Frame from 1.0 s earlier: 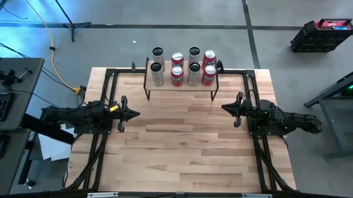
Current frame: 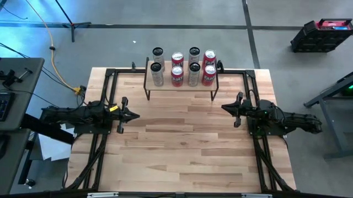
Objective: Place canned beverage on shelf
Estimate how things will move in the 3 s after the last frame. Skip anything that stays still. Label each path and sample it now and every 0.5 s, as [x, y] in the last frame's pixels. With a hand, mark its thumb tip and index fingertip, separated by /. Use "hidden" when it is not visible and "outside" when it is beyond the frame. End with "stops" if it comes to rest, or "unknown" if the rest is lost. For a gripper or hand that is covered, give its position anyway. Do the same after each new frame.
human hand: outside outside outside [0, 147]/[6, 143] [0, 142]/[5, 137] stops

